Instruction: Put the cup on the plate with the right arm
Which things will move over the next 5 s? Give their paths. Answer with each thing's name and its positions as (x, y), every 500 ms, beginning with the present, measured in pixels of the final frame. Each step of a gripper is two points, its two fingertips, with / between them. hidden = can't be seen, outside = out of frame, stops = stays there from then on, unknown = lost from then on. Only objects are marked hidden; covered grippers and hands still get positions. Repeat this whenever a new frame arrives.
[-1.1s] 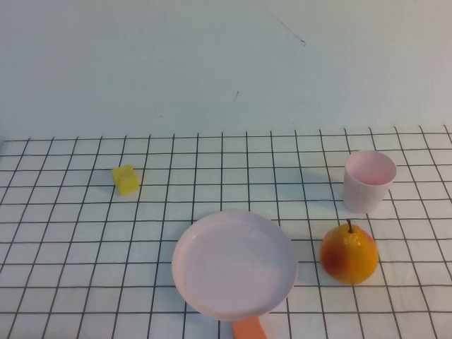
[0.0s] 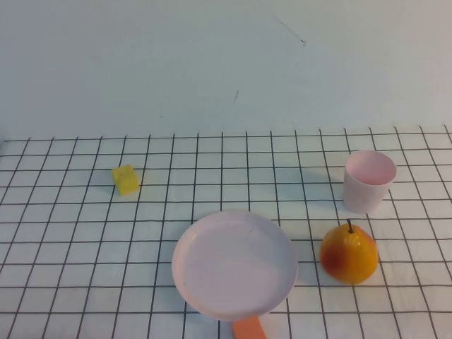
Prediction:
pink cup: (369, 182) (369, 182) (369, 182) (369, 182) (369, 182) (369, 182) (367, 177) (319, 184) (245, 220) (233, 245) (233, 245)
robot's right gripper: outside outside outside outside outside (393, 151)/(408, 140) (374, 187)/(383, 181) (345, 153)/(346, 152) (237, 222)/(237, 221) (241, 241)/(242, 239) (221, 197)/(232, 178)

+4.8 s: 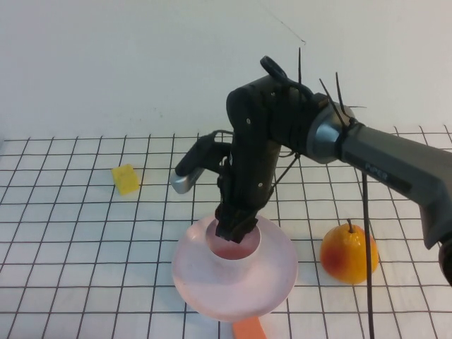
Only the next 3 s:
robot's right gripper: (233, 241)/(243, 223) (257, 82)/(258, 80) outside outside outside outside outside

